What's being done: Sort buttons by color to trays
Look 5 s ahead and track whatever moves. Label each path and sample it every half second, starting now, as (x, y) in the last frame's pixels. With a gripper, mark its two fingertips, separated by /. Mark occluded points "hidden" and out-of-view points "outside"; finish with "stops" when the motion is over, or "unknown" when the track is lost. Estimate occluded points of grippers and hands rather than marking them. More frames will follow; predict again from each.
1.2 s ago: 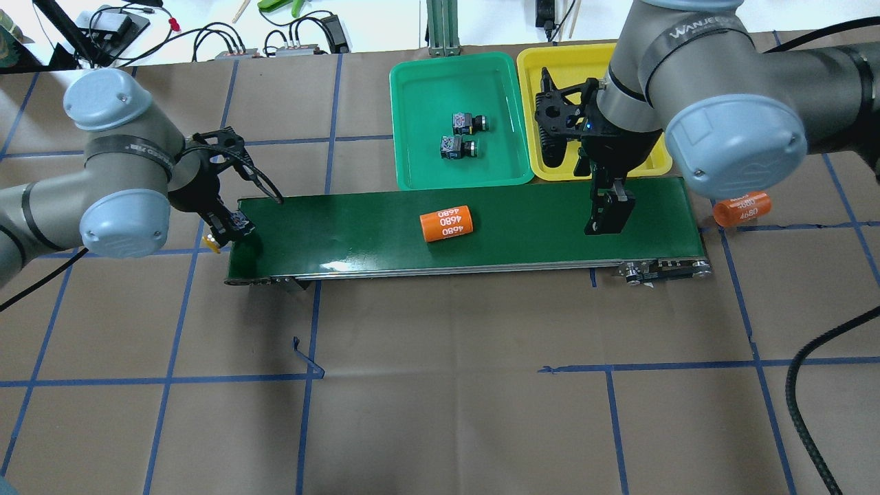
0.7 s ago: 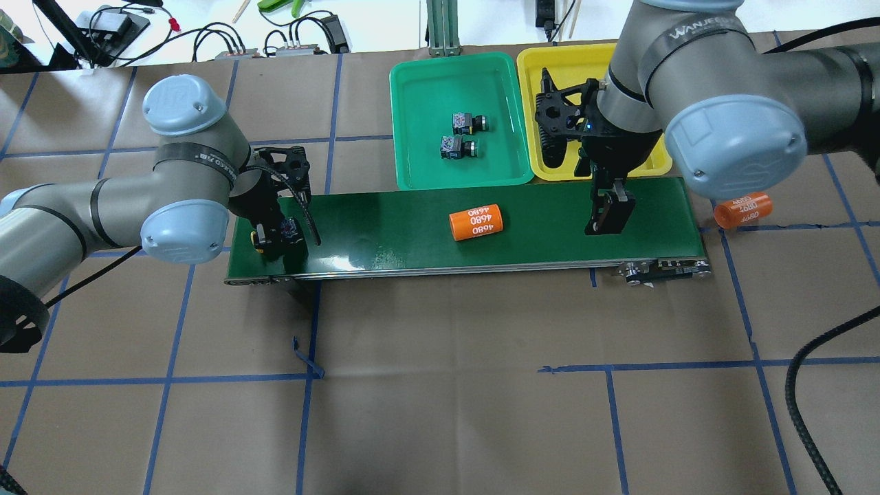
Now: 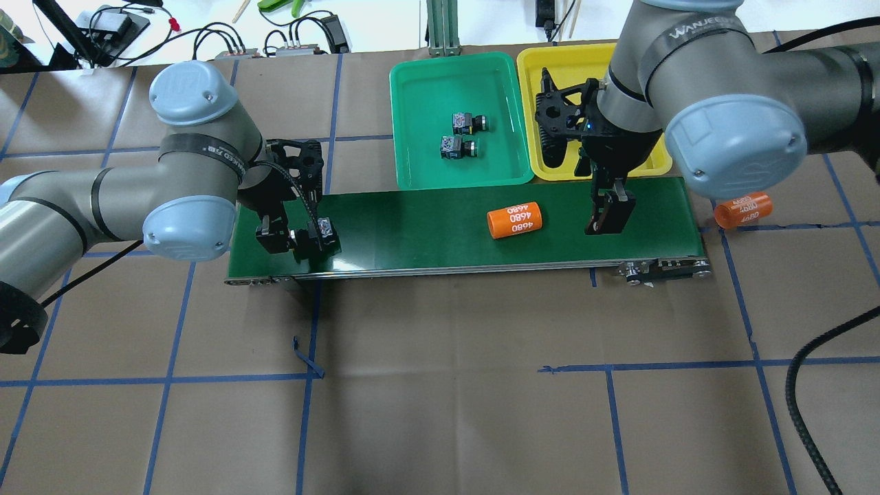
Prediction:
yellow-capped push button: (315, 237) (342, 234) (368, 232) (397, 231) (426, 229) (455, 229) (483, 230) (513, 229) (542, 224) (578, 198) (599, 147)
orange cylinder marked 4680: (514, 220) (542, 219) (570, 217) (603, 216) (633, 214) (662, 213) (692, 217) (727, 232) (742, 244) (745, 255) (745, 260)
robot's left gripper: (291, 204)/(291, 243) (261, 167)/(273, 212) (228, 162)/(276, 189) (198, 176)/(267, 172) (197, 177)/(266, 165) (196, 180)/(265, 168) (195, 178)/(265, 166) stops
robot's right gripper: (590, 231)/(581, 177) (590, 231)/(581, 178) (589, 231)/(580, 178) (578, 224)/(571, 171) (543, 224)/(539, 173) (490, 239)/(487, 191) (489, 247)/(479, 201) (523, 251)/(511, 208) (550, 239)/(543, 212) (583, 210)/(577, 190) (613, 150)/(608, 130)

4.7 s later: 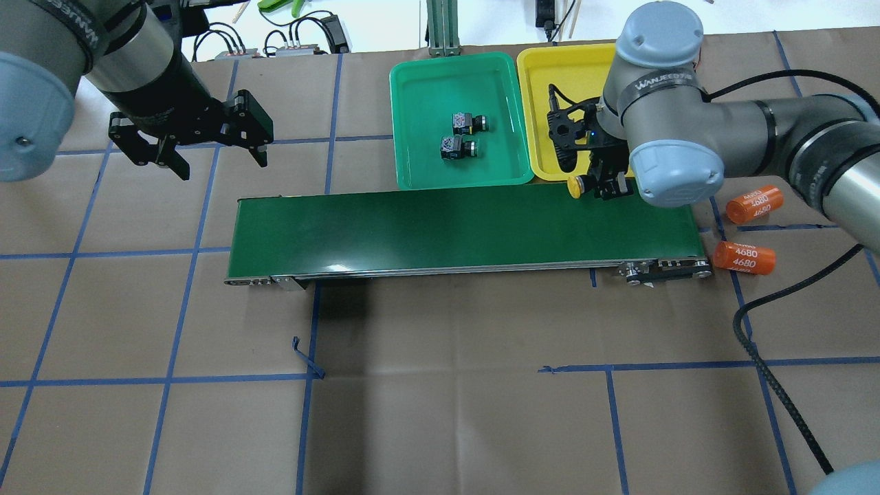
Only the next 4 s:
yellow-capped push button: (594, 184) (602, 126) (597, 118) (586, 137) (582, 143) stops
robot's right gripper: (599, 192)/(593, 172) (613, 127)/(608, 108) (594, 131)/(591, 114) (587, 145)/(583, 108) (597, 110)/(609, 67) (620, 95)/(668, 64) (638, 118)/(710, 107) (624, 157)/(699, 158) (621, 137)/(695, 138)

